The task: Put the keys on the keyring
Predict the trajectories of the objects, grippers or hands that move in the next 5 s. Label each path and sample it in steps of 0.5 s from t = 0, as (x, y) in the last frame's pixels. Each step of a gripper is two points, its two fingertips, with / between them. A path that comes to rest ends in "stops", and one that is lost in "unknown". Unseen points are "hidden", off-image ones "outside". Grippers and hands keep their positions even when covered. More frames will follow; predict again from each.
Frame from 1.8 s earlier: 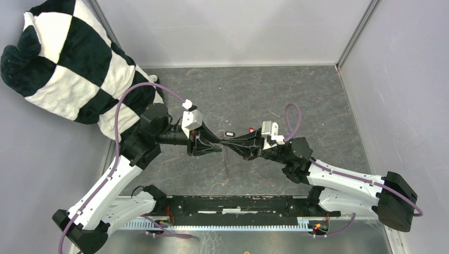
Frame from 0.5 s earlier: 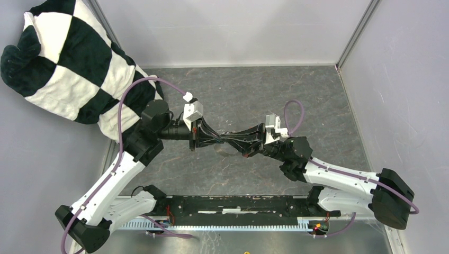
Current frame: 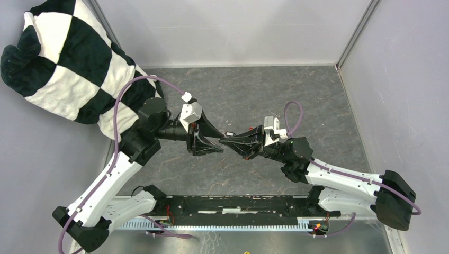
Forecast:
robot's left gripper: (225, 137)/(224, 149) (218, 142)/(218, 152) (220, 148)/(219, 154) (222, 145)/(222, 150) (223, 146)/(222, 149) (222, 145)/(222, 147) (222, 145)/(222, 145) (221, 148)/(221, 148) stops
robot's right gripper: (220, 139)/(220, 139) (220, 141)/(220, 141) (220, 141)/(220, 141) (219, 142)/(219, 142) (219, 141)/(219, 141) (219, 141)/(219, 141) (219, 141)/(219, 141) (217, 134)/(219, 127) (219, 140)/(218, 133) (220, 148)/(219, 142) (218, 145)/(218, 145)

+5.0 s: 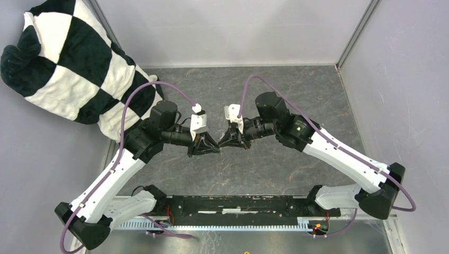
robot's left gripper: (220, 148)/(220, 151) (216, 146)/(217, 159) (221, 141)/(223, 153) (224, 142)/(225, 154) (227, 143)/(227, 150) (227, 147)/(227, 148) (227, 145)/(227, 149) (227, 145)/(227, 150) (227, 148)/(227, 151) (226, 150)/(226, 150) (223, 148)/(223, 148)
robot's right gripper: (219, 144)/(219, 144) (224, 140)/(224, 140) (225, 140)/(225, 140) (227, 143)/(227, 143) (226, 145)/(226, 145) (226, 144)/(226, 144) (233, 145)/(233, 145) (230, 147)/(230, 147) (228, 147)/(228, 147) (226, 147)/(226, 147) (228, 151)/(229, 145)

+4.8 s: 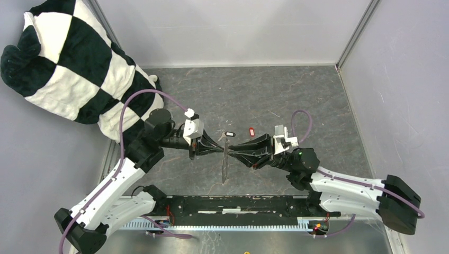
large metal keyring: (225, 161) (222, 158) (220, 155) stops
key with red tag: (252, 133) (252, 133) (252, 133) (252, 133) (252, 133) hidden (250, 137) (249, 135) (243, 135) (228, 146) (218, 145)
robot's left gripper: (224, 150)/(224, 150) (220, 145)/(220, 145) (218, 145)/(218, 145) stops
robot's right gripper: (228, 152)/(228, 147) (225, 149)/(227, 142) (223, 151)/(224, 144) (244, 130)/(252, 124) (253, 140)/(263, 136) (254, 136)/(260, 135) (251, 136)/(255, 135) (252, 135)/(252, 135) (246, 129)/(246, 129) (228, 142)/(228, 142) (218, 142)/(218, 142)

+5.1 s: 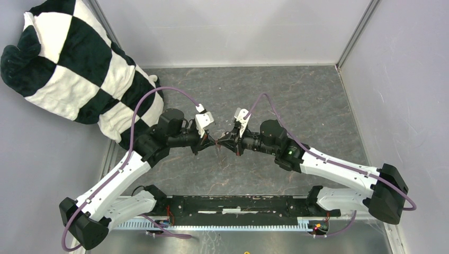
large metal keyring: (219, 155) (219, 155) (219, 155) (219, 155) (220, 154) (222, 154) (222, 154) (222, 162) (222, 167) stops
key with red tag: (217, 145) (219, 146) (220, 147) (220, 147) (221, 147) (222, 147) (221, 145) (222, 151) (223, 156) stops
robot's left gripper: (216, 143)/(216, 143) (216, 143)/(216, 143) (216, 142)/(216, 142) (216, 142)/(216, 142) (216, 140)/(216, 140) (218, 142)/(218, 142) (218, 145)/(218, 145) (218, 150)/(218, 150) stops
robot's right gripper: (218, 141)/(218, 141) (218, 141)/(218, 141) (218, 141)/(218, 141) (218, 139)/(218, 139) (220, 137)/(220, 137) (229, 133)/(229, 133) (227, 133)/(228, 132) (226, 143)/(227, 135) (221, 155)/(219, 146) (220, 152)/(219, 145) (219, 148)/(219, 148)

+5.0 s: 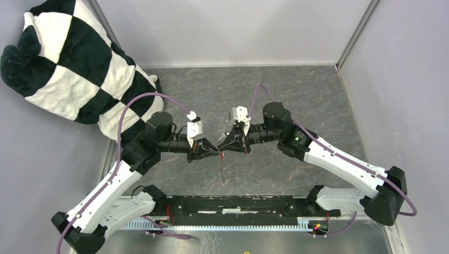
large metal keyring: (222, 166) (222, 164) (222, 163) (222, 162) (222, 161) (223, 159) (225, 155) stops
key with red tag: (222, 155) (222, 155) (222, 154) (223, 153) (225, 150) (227, 147) stops
robot's left gripper: (219, 151)/(219, 153) (219, 148)/(220, 152) (219, 152)/(219, 152) (219, 149)/(219, 149) (222, 145)/(222, 145) (223, 144)/(223, 144) (223, 138)/(223, 138) (223, 138)/(223, 138) (222, 136)/(222, 136) (223, 136)/(223, 136) (223, 140)/(223, 140)
robot's right gripper: (219, 147)/(219, 147) (220, 148)/(220, 148) (219, 149)/(219, 149) (226, 141)/(227, 129) (227, 148)/(228, 138) (229, 147)/(229, 141) (228, 146)/(229, 138) (228, 136)/(228, 134) (230, 137)/(230, 137) (229, 141)/(231, 134) (226, 139)/(226, 130)

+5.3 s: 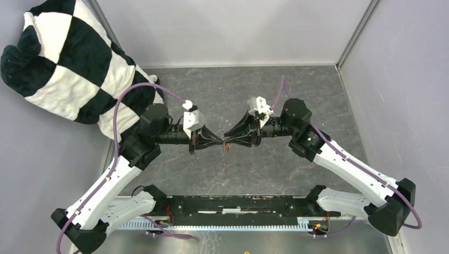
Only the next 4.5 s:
large metal keyring: (224, 156) (225, 158) (224, 157) (225, 155) (225, 156) (223, 156) (223, 156) (226, 149) (230, 144) (228, 144)
key with red tag: (227, 146) (227, 148) (227, 148) (229, 146) (229, 147) (226, 147) (226, 146) (228, 140) (231, 134) (230, 134)
robot's left gripper: (223, 142)/(223, 142) (223, 143)/(223, 143) (223, 143)/(223, 143) (223, 141)/(223, 148) (224, 138)/(223, 145) (223, 141)/(223, 142) (222, 143)/(222, 143) (227, 133)/(227, 133) (228, 129)/(228, 129) (228, 129)/(228, 129)
robot's right gripper: (225, 140)/(225, 135) (225, 140)/(225, 136) (225, 140)/(225, 139) (226, 141)/(226, 141) (227, 141)/(227, 141) (224, 142)/(224, 142) (223, 141)/(224, 137) (236, 139)/(238, 127) (232, 136)/(235, 127) (232, 131)/(233, 128)

